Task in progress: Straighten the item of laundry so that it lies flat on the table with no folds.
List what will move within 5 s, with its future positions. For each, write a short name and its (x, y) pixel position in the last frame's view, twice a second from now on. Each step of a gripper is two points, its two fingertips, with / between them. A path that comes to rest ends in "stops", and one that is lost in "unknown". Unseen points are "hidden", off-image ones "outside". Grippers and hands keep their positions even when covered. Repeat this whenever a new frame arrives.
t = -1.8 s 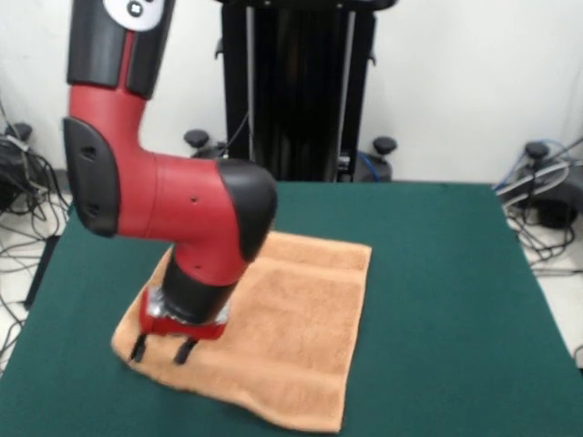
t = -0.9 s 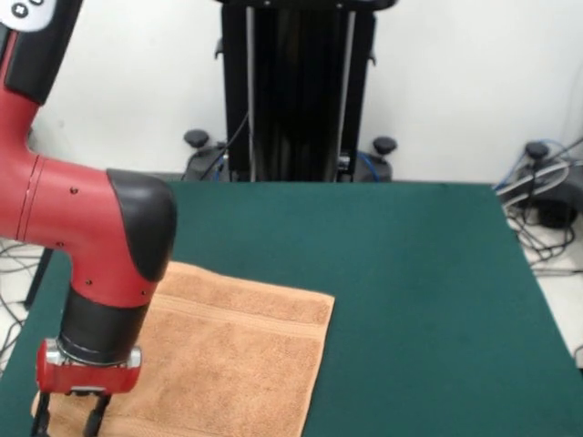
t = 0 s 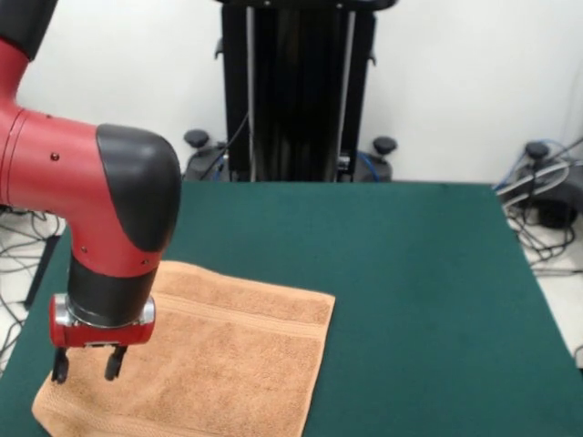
orange towel: (194, 366) (194, 366) (194, 366) (195, 365) (195, 364) (195, 363) (196, 361) (194, 359) (194, 359) (195, 357) (198, 351)
gripper: (109, 380)/(71, 384) (150, 376)/(115, 382) (205, 367)/(174, 375) (221, 369)/(191, 377) (219, 362)/(189, 368) (219, 344)/(189, 349) (222, 332)/(193, 336) (217, 330)/(187, 333) (218, 330)/(189, 332) (220, 328)/(191, 330) (226, 319)/(197, 321)

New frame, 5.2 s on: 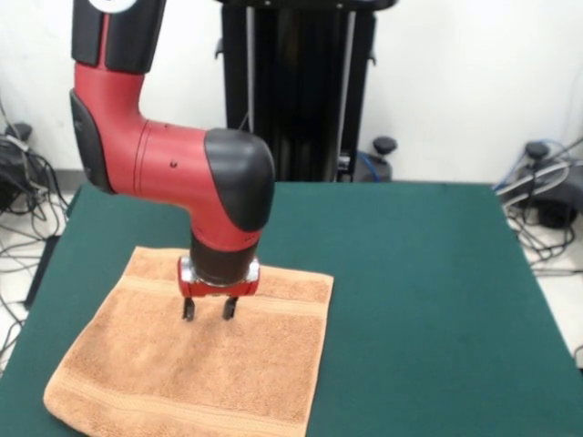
gripper: (227, 318)/(198, 320) (227, 316)/(199, 318) (227, 315)/(199, 317) (228, 311)/(200, 313) (228, 311)/(200, 313) (228, 310)/(200, 311) (227, 310)/(199, 310) (225, 309)/(198, 309) stops

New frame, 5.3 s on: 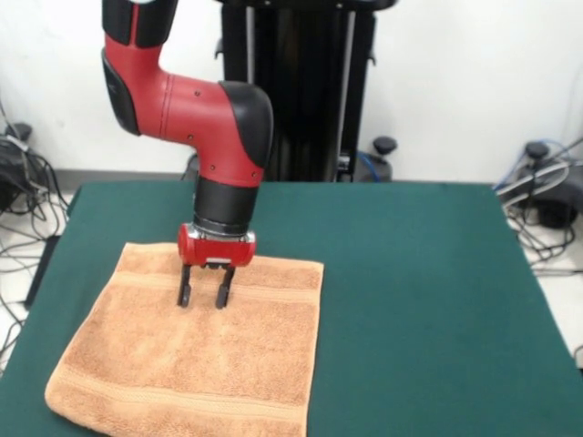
orange towel: (196, 341) (191, 336) (180, 325) (172, 311) (167, 305) (166, 300) (165, 298) (164, 296) (162, 291) (160, 279) (160, 276)
gripper: (220, 306)/(193, 307) (219, 305)/(192, 305) (202, 288)/(176, 287) (188, 273)/(163, 273) (182, 267)/(157, 266) (179, 262)/(155, 261) (179, 261)/(154, 261) (178, 260)/(154, 259) (175, 254)/(151, 253) (172, 240)/(148, 239) (173, 237)/(150, 237)

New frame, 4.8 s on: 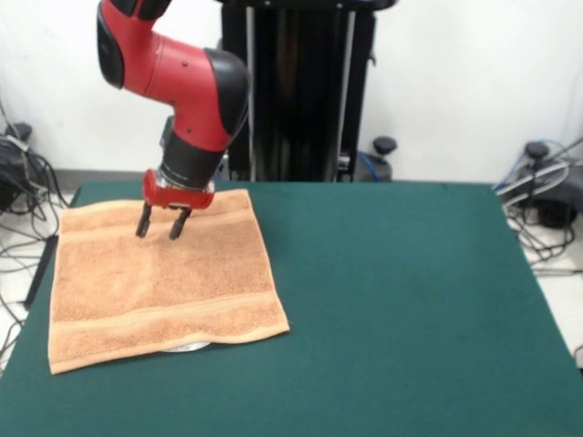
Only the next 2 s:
gripper: (174, 238)/(151, 238) (172, 237)/(149, 236) (176, 237)/(152, 237) (197, 239)/(173, 240) (226, 237)/(200, 239)

